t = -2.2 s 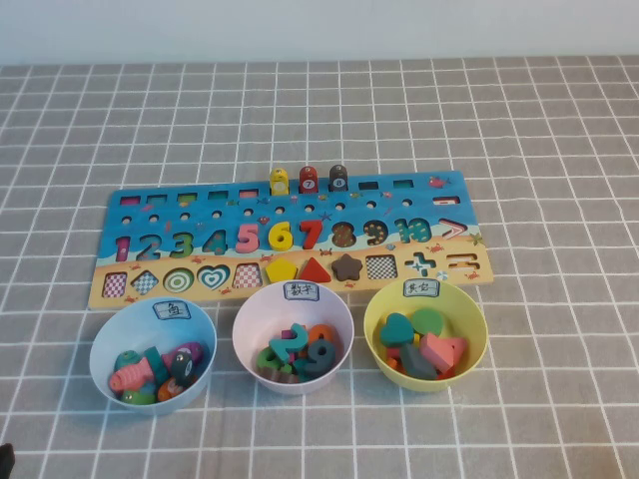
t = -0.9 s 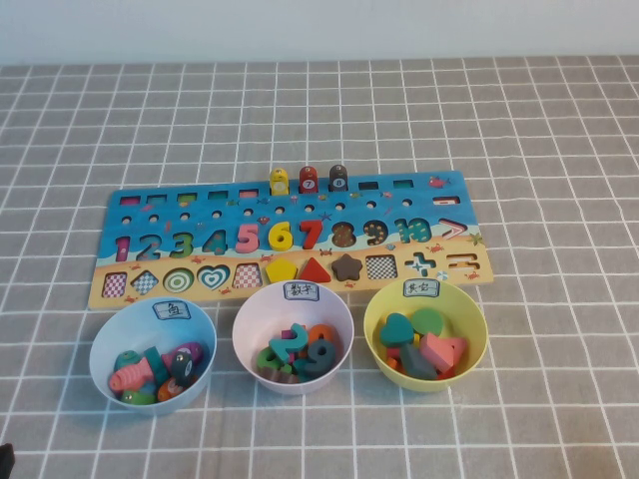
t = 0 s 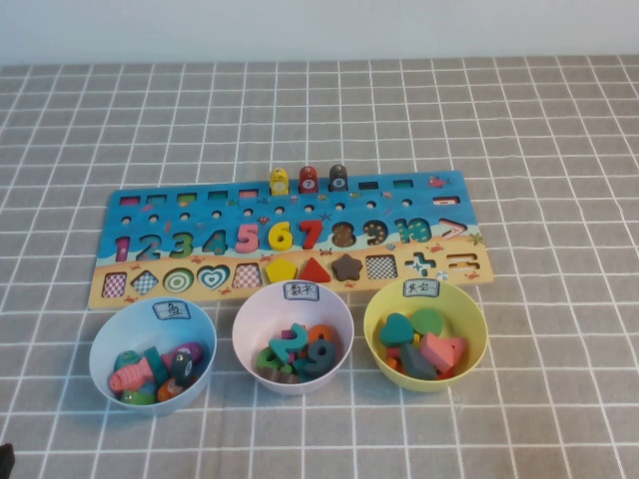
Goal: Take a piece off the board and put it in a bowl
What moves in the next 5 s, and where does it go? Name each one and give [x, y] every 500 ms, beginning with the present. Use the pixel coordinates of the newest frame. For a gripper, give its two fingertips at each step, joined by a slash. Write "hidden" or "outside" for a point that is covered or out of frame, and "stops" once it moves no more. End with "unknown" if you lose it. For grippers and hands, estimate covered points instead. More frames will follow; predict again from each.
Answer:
robot's right gripper: outside [624, 348]/[624, 348] [466, 269]/[466, 269] [365, 256]/[367, 256] [331, 245]/[366, 240] [327, 251]/[363, 249] [334, 259]/[370, 257] [334, 264]/[370, 262] [333, 270]/[368, 268] [329, 269]/[364, 268] [329, 265]/[363, 262]

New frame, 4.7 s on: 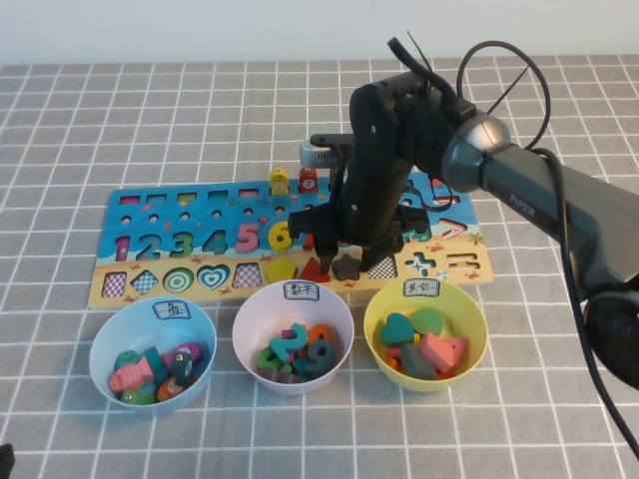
brown star piece: [346, 267] [346, 267] [346, 267] [346, 267] [346, 267] [346, 267] [347, 260] [348, 240] [350, 221] [385, 254] [444, 321]
robot's right gripper: [327, 266]/[363, 265] [329, 267]/[363, 262] [332, 269]/[365, 263] [335, 266]/[368, 260] [335, 261]/[367, 256] [334, 267]/[367, 262] [337, 267]/[363, 262] [338, 266]/[362, 261] [339, 235]/[364, 230] [372, 242]/[401, 234] [451, 325]/[481, 317]

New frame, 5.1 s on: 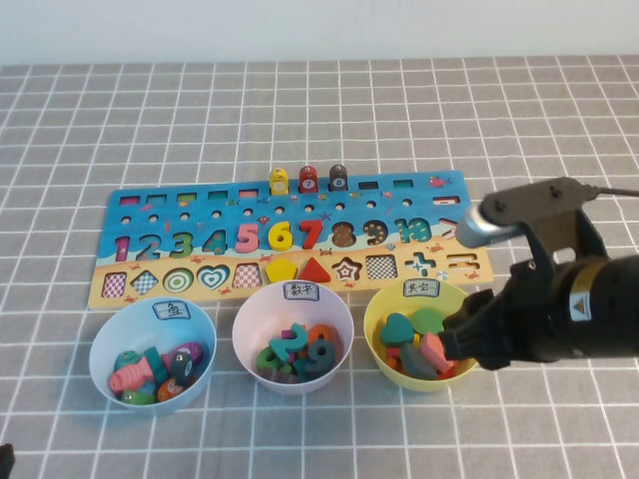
brown star piece: [455, 334] [448, 345] [435, 343] [429, 339] [423, 333] [435, 324] stops
robot's right gripper: [454, 331]/[483, 322] [446, 339]/[474, 331] [434, 340]/[461, 331] [428, 343]/[455, 334] [415, 336]/[448, 326] [430, 343]/[457, 334] [503, 366]/[503, 366] [565, 422]/[565, 421] [599, 353]/[599, 353] outside outside

